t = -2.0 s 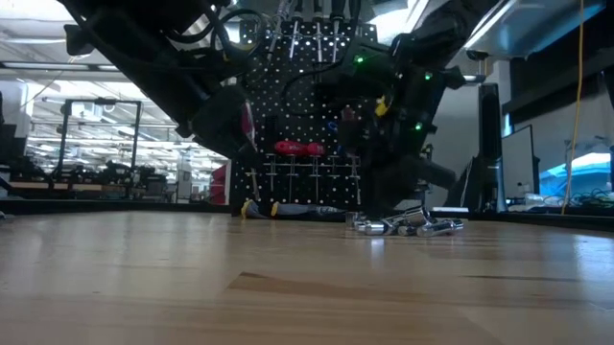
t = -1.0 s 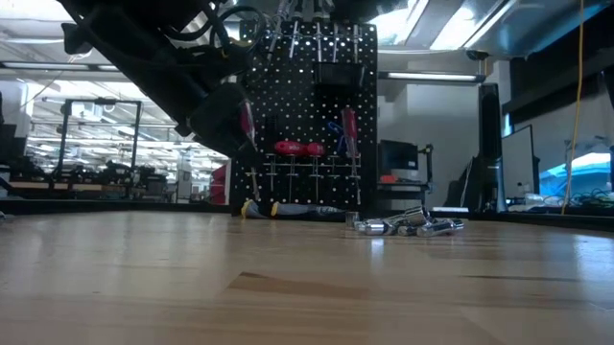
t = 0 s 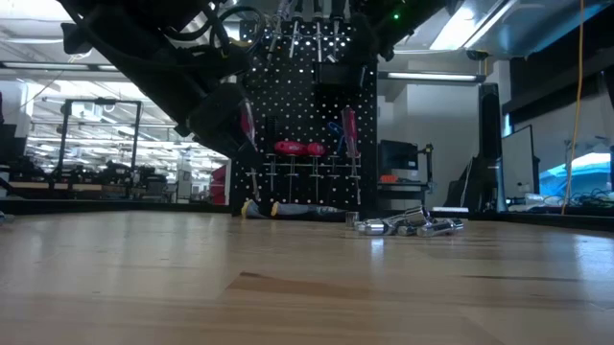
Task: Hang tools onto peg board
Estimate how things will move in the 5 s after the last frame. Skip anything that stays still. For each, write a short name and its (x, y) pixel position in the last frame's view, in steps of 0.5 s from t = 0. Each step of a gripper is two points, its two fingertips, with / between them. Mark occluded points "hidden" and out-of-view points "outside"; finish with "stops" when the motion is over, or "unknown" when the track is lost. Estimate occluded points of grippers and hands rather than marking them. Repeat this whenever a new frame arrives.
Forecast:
large chrome socket adapter: (376, 229) (376, 229) (376, 229) (376, 229) (376, 229) (376, 229) (377, 231) (382, 242) (387, 253) (390, 262) hidden
small chrome socket adapter: (408, 230) (408, 230) (408, 230) (408, 230) (408, 230) (408, 230) (411, 231) (428, 233) (444, 236) (469, 239) (526, 241)
medium chrome socket: (366, 226) (366, 226) (366, 226) (366, 226) (366, 226) (366, 226) (365, 226) (360, 227) (354, 228) (343, 228) (310, 227)
small chrome socket: (363, 223) (363, 223) (363, 223) (363, 223) (363, 223) (363, 223) (359, 223) (342, 222) (325, 220) (304, 219) (267, 217)
robot's right gripper: (337, 70)/(339, 70) (337, 63)/(343, 66) (344, 25)/(344, 32) (385, 50)/(378, 61) (420, 156)/(414, 161) (422, 220)/(418, 217) (414, 218)/(412, 213) (410, 219)/(409, 217) (409, 209)/(409, 208) (419, 195)/(417, 196) (554, 224)/(538, 223)

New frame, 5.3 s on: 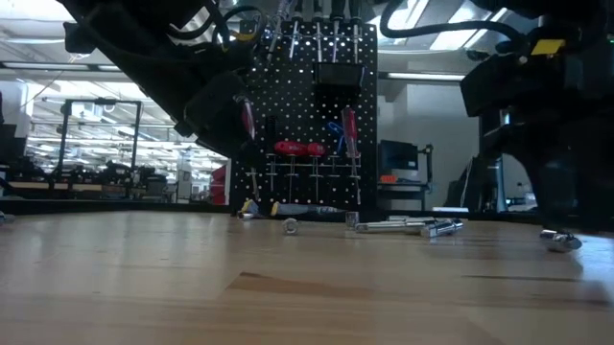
large chrome socket adapter: hidden (499, 340) (444, 335) (397, 329) (343, 319) (299, 307) (289, 302) (297, 306) (309, 313) stops
small chrome socket adapter: (560, 241) (551, 241) (542, 241) (538, 241) (537, 241) (536, 240) (540, 237) (484, 174) (368, 58) (348, 50) (343, 58)
medium chrome socket: (290, 226) (251, 225) (208, 223) (162, 222) (116, 220) (70, 218) (27, 216) (4, 215) hidden hidden hidden
small chrome socket: (246, 216) (218, 213) (195, 212) (176, 210) (159, 209) (144, 209) (132, 208) (125, 207) stops
robot's right gripper: (589, 231)/(557, 228) (576, 240)/(534, 235) (565, 239)/(530, 233) (510, 199)/(490, 202) (543, 245)/(524, 241) (536, 249)/(522, 244) (530, 247)/(525, 245) (503, 185)/(497, 185) (360, 51)/(361, 52) (330, 44)/(333, 44) (336, 59)/(340, 61)

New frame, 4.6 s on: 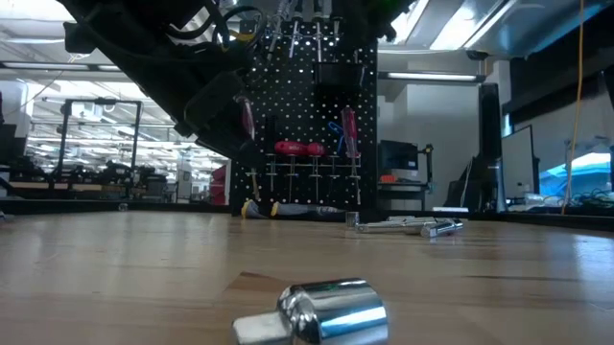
deep chrome socket: (442, 228) (442, 228) (442, 228) (442, 228) (442, 228) (442, 228) (443, 228) (444, 227) (446, 226) (455, 227) (468, 228)
chrome extension bar: (432, 222) (432, 222) (432, 222) (432, 222) (432, 222) (432, 222) (428, 205) (422, 177) (416, 149) (362, 54) (344, 36)
robot's right gripper: (334, 52)/(336, 52) (336, 60)/(341, 62) (340, 45)/(349, 51) (400, 13)/(400, 26) (434, 99)/(426, 105) (471, 190)/(446, 190) (469, 234)/(440, 229) (451, 240)/(443, 237) (431, 185)/(425, 184) (355, 39)/(354, 39) (344, 42)/(346, 42)

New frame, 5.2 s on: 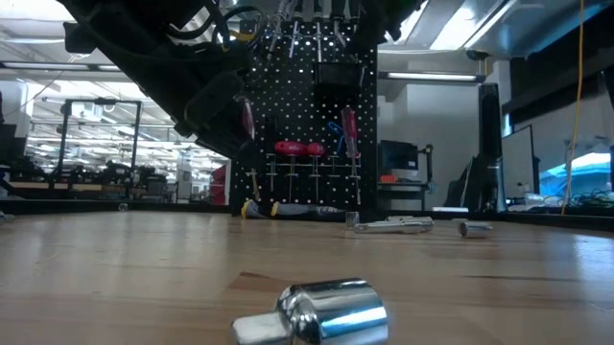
deep chrome socket: (475, 229) (503, 233) (537, 239) (592, 248) hidden hidden hidden (491, 116) (363, 27) (342, 34) hidden
chrome extension bar: (346, 47) (346, 68) hidden hidden hidden hidden hidden hidden hidden hidden hidden
robot's left gripper: (256, 163)/(262, 164) (256, 163)/(262, 164) (256, 163)/(262, 164) (255, 163)/(261, 164) (253, 161)/(259, 159) (248, 161)/(255, 157) stops
robot's right gripper: (345, 50)/(347, 51) (345, 64)/(350, 66) (414, 26)/(406, 41) (599, 38)/(545, 70) outside outside outside (483, 116)/(471, 119) (339, 10)/(340, 11) (336, 40)/(339, 41) (337, 50)/(343, 52)

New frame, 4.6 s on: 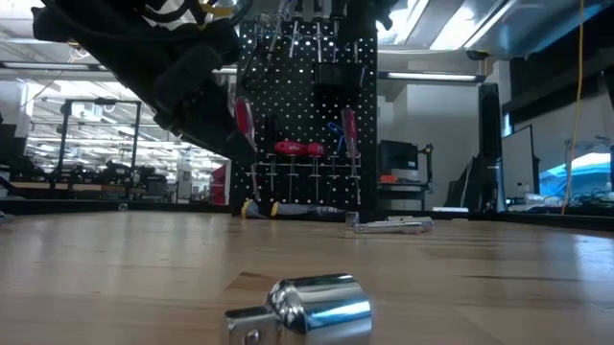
chrome extension bar: (390, 227) (390, 227) (390, 227) (390, 227) (390, 227) (390, 227) (390, 228) (391, 228) (392, 229) (392, 212) (384, 125)
robot's right gripper: (336, 44)/(339, 45) (336, 49)/(344, 53) (346, 21)/(354, 30) outside (411, 8)/(396, 29) (423, 87)/(405, 97) (398, 193)/(386, 189) (393, 220)/(385, 217) (396, 245)/(390, 241) (397, 234)/(394, 232) (383, 132)/(381, 133)

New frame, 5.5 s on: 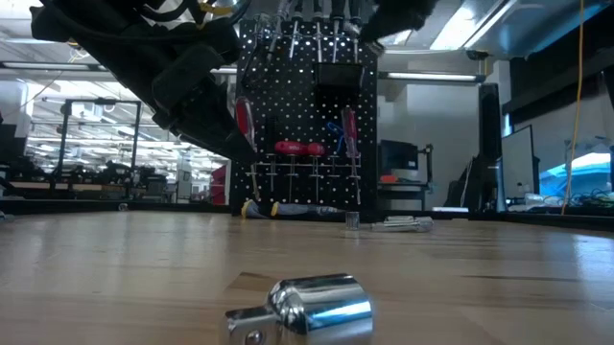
chrome extension bar: (363, 37) (346, 29) (344, 54) hidden hidden hidden hidden hidden hidden hidden hidden
short chrome socket: (352, 220) (352, 220) (352, 220) (352, 220) (352, 220) (352, 220) (352, 220) (351, 215) (342, 165) (332, 58) hidden
robot's right gripper: (361, 43)/(362, 45) (344, 26)/(347, 28) (338, 52)/(343, 54) (324, 16)/(329, 28) (341, 75)/(340, 85) (349, 178)/(347, 176) (356, 226)/(354, 218) (353, 227)/(352, 224) (344, 178)/(344, 177) (329, 47)/(332, 48) (338, 51)/(342, 52)

